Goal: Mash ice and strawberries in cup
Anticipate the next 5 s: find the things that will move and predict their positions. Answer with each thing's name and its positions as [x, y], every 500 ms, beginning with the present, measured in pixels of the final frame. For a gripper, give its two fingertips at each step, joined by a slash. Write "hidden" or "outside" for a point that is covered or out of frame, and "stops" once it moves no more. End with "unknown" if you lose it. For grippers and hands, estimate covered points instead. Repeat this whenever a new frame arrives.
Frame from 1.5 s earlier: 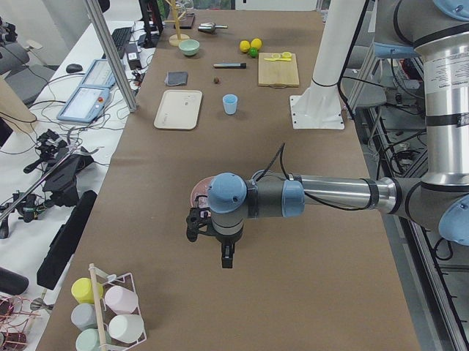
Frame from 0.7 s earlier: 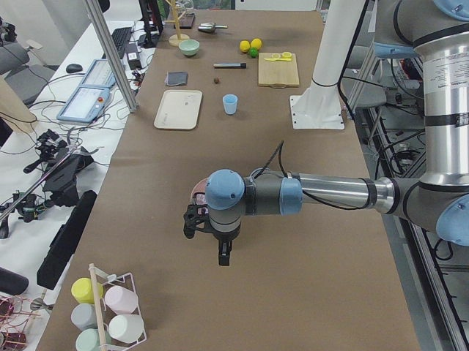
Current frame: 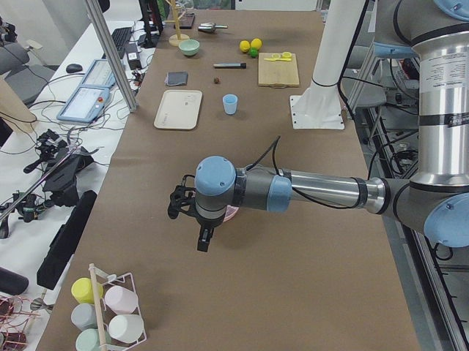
robot's left gripper: [205, 246]/[212, 219] [201, 236]/[210, 210] [188, 220]/[203, 198] [190, 216]/[204, 195] [193, 208]/[203, 186] [200, 199]/[209, 180] [209, 207]/[217, 189] [215, 210]/[222, 193] [217, 207]/[223, 193] [219, 209]/[225, 195] [220, 208]/[224, 198]
robot's right gripper: [240, 2]/outside [240, 2]/outside [238, 1]/outside [233, 3]/outside [225, 13]/[226, 8] [222, 24]/[223, 18] stops

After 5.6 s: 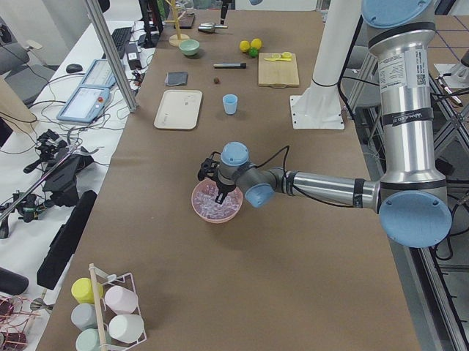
clear ice cube: [218, 203] [214, 174] [210, 146] [213, 125] [222, 113] [231, 100] [233, 97] [231, 99] hidden hidden hidden
robot's left gripper: [221, 200]/[223, 196] [212, 178]/[215, 173] [206, 142]/[207, 137] [214, 117]/[214, 112] [226, 98]/[226, 94] [232, 94]/[232, 90] [232, 95]/[232, 91] [230, 96]/[231, 92] [228, 96]/[229, 89] [229, 103]/[232, 88] [228, 114]/[233, 102]

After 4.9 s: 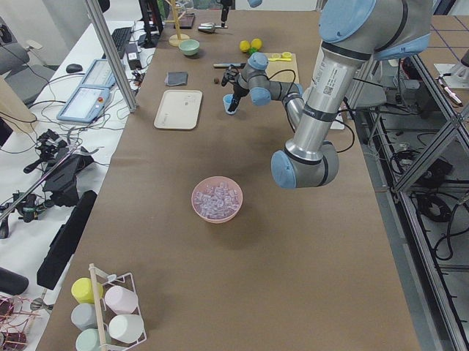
robot's left gripper: [229, 111]/[234, 98] [221, 129]/[229, 117] [207, 155]/[219, 143] [201, 185]/[215, 172] [209, 208]/[222, 192] [216, 215]/[227, 197] [221, 213]/[231, 195] [225, 212]/[234, 194] [227, 212]/[236, 196] stops

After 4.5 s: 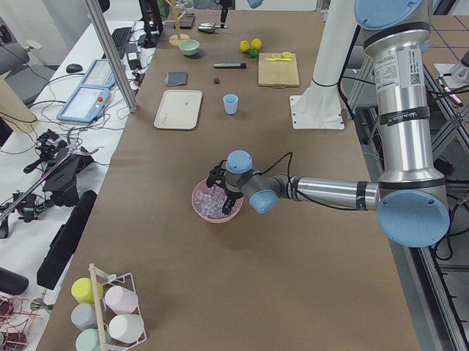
robot's left gripper: [228, 212]/[236, 197] [229, 210]/[235, 199] [230, 207]/[233, 202] [230, 203]/[230, 203] [229, 202]/[230, 198] [228, 206]/[234, 195] [229, 211]/[235, 200] stops

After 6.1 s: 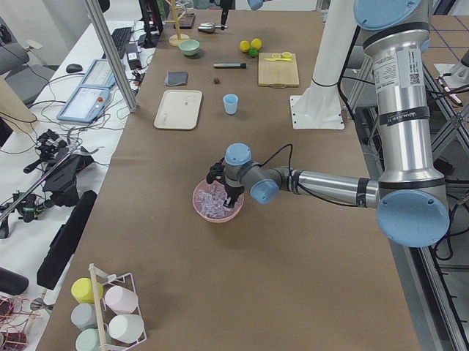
clear ice cube: [228, 205] [211, 186] [201, 154] [208, 126] [220, 103] [223, 99] [229, 96] [233, 96] hidden hidden hidden
robot's left gripper: [231, 207]/[234, 203] [216, 190]/[219, 186] [202, 155]/[205, 152] [212, 120]/[213, 116] [220, 104]/[221, 100] [225, 95]/[226, 92] [228, 97]/[228, 93] [232, 96]/[233, 93] [227, 94]/[227, 91] [226, 94]/[227, 91] [225, 98]/[229, 85]

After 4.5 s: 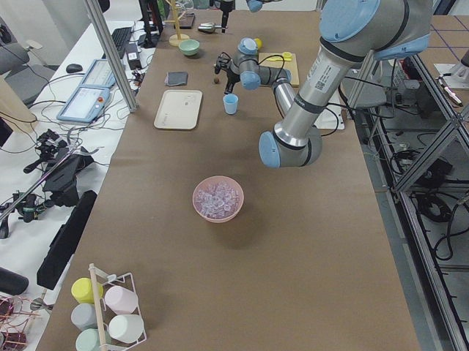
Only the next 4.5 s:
robot's left gripper: [226, 94]/[227, 91] [225, 97]/[229, 85] [223, 103]/[228, 91] [209, 122]/[220, 111] [194, 150]/[207, 138] [195, 182]/[209, 170] [195, 197]/[207, 185] [197, 197]/[208, 185] [202, 197]/[213, 185] [205, 201]/[216, 189]

